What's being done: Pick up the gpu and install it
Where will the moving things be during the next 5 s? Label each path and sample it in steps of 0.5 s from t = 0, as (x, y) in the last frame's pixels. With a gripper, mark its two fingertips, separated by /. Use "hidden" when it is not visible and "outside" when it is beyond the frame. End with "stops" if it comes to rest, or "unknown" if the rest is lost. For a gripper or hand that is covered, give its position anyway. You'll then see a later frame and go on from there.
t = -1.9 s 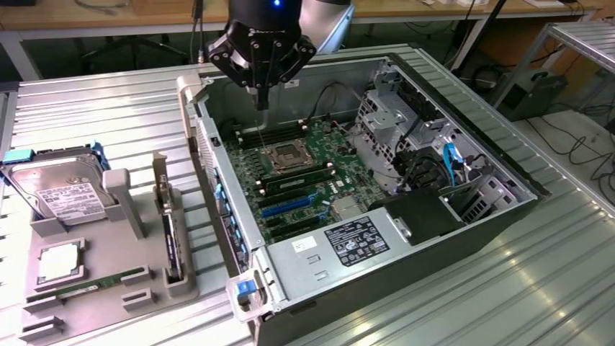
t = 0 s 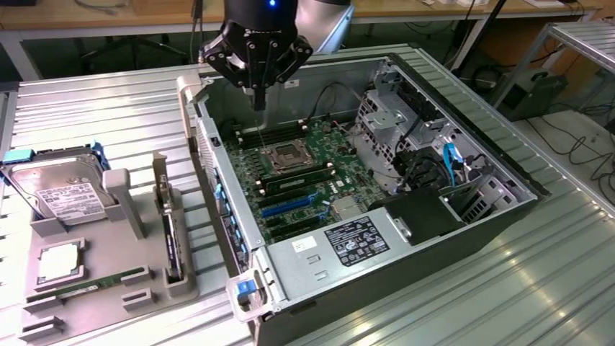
gripper: (259, 105)/(258, 105) (253, 105)/(252, 105) (247, 106)/(246, 106) (245, 107)/(245, 107) (244, 107)/(244, 107) (243, 107)/(243, 107) (241, 107)/(241, 107) stops

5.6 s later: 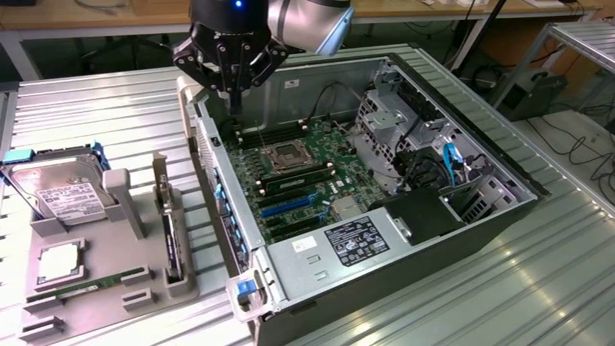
gripper: (236, 108)/(235, 108) (234, 108)/(234, 109) (233, 109)/(232, 109) (231, 109)/(231, 109) (230, 109)/(229, 109) (228, 109)/(228, 110) (227, 110)/(227, 110) (225, 110)/(225, 110) stops

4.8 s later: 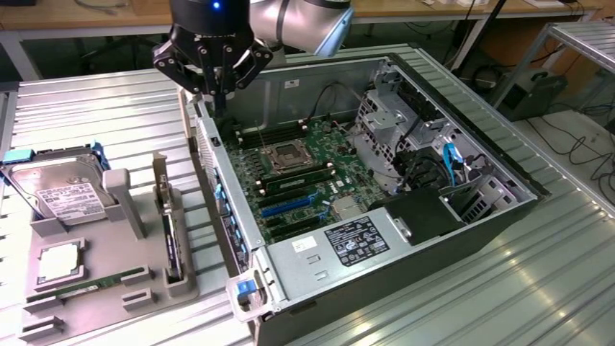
gripper: (221, 111)/(221, 111) (220, 111)/(219, 111) (219, 111)/(218, 112) (217, 112)/(217, 112) (216, 112)/(216, 112) (215, 112)/(214, 112) (214, 113)/(213, 113) stops

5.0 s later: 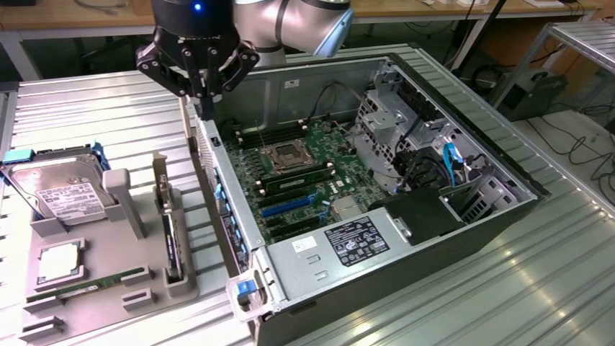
gripper: (209, 114)/(208, 114) (207, 114)/(207, 114) (206, 114)/(206, 114) (205, 114)/(204, 114) (204, 115)/(203, 115) (202, 115)/(202, 115) (200, 115)/(200, 115) (199, 116)/(198, 116) stops

